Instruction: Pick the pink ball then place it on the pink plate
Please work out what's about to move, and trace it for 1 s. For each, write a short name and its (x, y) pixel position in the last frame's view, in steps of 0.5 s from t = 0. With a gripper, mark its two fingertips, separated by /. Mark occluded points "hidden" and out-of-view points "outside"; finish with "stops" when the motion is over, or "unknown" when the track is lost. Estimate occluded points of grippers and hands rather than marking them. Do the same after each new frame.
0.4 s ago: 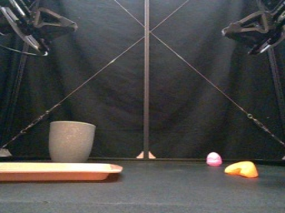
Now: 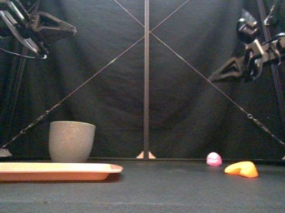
right gripper: (209, 80)/(209, 79) (215, 125)/(208, 121) (216, 153)/(208, 150)

